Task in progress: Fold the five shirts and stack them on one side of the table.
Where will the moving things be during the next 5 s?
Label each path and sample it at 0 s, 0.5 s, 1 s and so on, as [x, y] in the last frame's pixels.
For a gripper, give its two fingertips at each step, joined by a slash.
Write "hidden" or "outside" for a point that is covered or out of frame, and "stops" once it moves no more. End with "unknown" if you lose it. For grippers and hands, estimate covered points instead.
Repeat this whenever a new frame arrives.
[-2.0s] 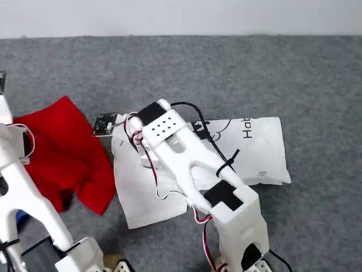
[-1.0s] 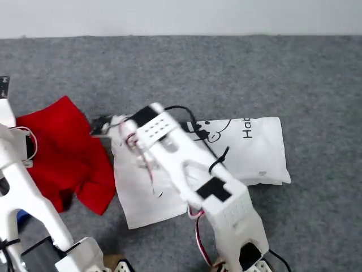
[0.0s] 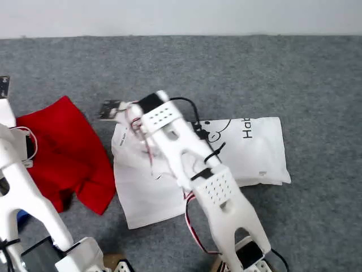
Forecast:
right gripper: [152, 157]/[157, 152] [144, 153]/[149, 149] [144, 153]/[149, 148] [155, 157]/[160, 153] [170, 165]/[176, 160] [177, 169]/[183, 165] [164, 173]/[170, 168] [154, 182]/[159, 177] [153, 191]/[160, 186] [158, 202]/[165, 196] [143, 224]/[154, 207]

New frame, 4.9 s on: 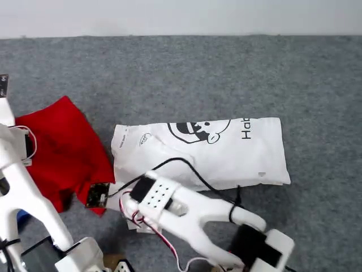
white printed shirt: [193, 163] [192, 165] [194, 164] [199, 158] stops
left gripper: [33, 162]/[25, 163] [33, 162]/[25, 163] [34, 163]/[25, 164] [35, 165]/[27, 166] [36, 165]/[28, 166] [36, 164]/[27, 165] [36, 164]/[27, 165] [35, 164]/[27, 165] [35, 164]/[27, 165] [35, 169]/[26, 170] [37, 177]/[28, 178]
right gripper: [143, 225]/[155, 207] [144, 220]/[151, 210] [148, 204]/[152, 199] [155, 171]/[160, 167] [155, 159]/[161, 154] [149, 155]/[161, 146] [156, 155]/[164, 149] [151, 151]/[160, 144] [160, 143]/[169, 137] [207, 129]/[217, 126] [240, 132]/[254, 131]

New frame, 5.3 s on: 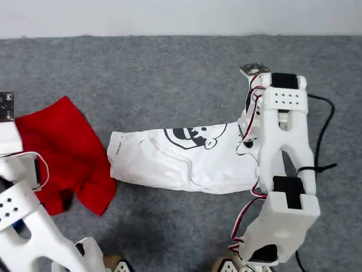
white printed shirt: [201, 158] [201, 158] [201, 158] [216, 159] [222, 159] [226, 160] [219, 159] [208, 157] [205, 156] stops
left gripper: [40, 182]/[31, 184] [40, 183]/[32, 184] [40, 183]/[32, 184] [40, 183]/[32, 184] [42, 181]/[34, 182] [45, 178]/[37, 179] [46, 176]/[38, 177] [46, 176]/[38, 177] [47, 177]/[39, 178] stops
right gripper: [246, 138]/[262, 137] [260, 147]/[278, 149] [263, 155]/[269, 156] [278, 157]/[283, 158] [267, 151]/[273, 151] [251, 143]/[257, 142] [217, 144]/[223, 143] [183, 152]/[189, 147] [185, 155]/[194, 149] [185, 161]/[196, 153] [162, 165]/[171, 158]

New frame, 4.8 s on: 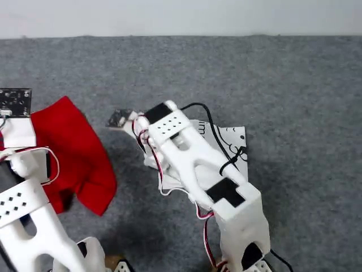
white printed shirt: [204, 156] [204, 156] [204, 156] [204, 156] [204, 156] [204, 156] [204, 157] [221, 154] [227, 140] [230, 134] [231, 136]
right gripper: [158, 168]/[167, 160] [168, 161]/[177, 154] [167, 176]/[175, 169] [179, 169]/[188, 162] [207, 170]/[220, 165] [225, 175]/[241, 172] [227, 177]/[238, 175] [256, 160]/[262, 160] [262, 133]/[275, 132] [251, 132]/[267, 131] [239, 154]/[254, 153]

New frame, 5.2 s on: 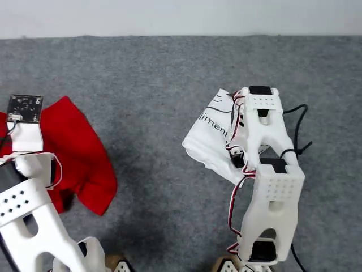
white printed shirt: [231, 137] [231, 137] [231, 137] [236, 140] [262, 146] [310, 152] [320, 153] stops
right gripper: [238, 164]/[251, 163] [237, 147]/[251, 147] [235, 135]/[250, 137] [240, 144]/[252, 147] [268, 148]/[279, 151] [316, 148]/[326, 153] [327, 142]/[337, 147] [311, 143]/[321, 148] [308, 142]/[318, 147] [326, 148]/[337, 153] [323, 147]/[333, 152]

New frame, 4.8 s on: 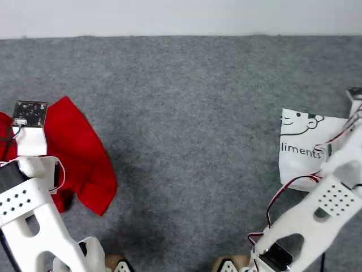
red shirt: [50, 154] [50, 154] [50, 154] [50, 154] [49, 153] [58, 145] [104, 136] [137, 137] [157, 138] [160, 139] [163, 140]
left gripper: [57, 186]/[48, 186] [57, 186]/[48, 186] [86, 192]/[70, 189] [105, 202]/[79, 193] [105, 195]/[97, 191] [131, 154]/[125, 152] [191, 138]/[184, 134] [202, 128]/[189, 121] [193, 127]/[177, 119] [156, 139]/[138, 132] [127, 148]/[106, 143]
right gripper: [328, 154]/[338, 159] [315, 137]/[325, 142] [286, 162]/[298, 165] [281, 179]/[292, 182] [279, 183]/[291, 187] [279, 185]/[290, 189] [279, 186]/[290, 189] [279, 186]/[290, 189] [272, 182]/[285, 184] [257, 172]/[270, 172] [244, 164]/[259, 162]

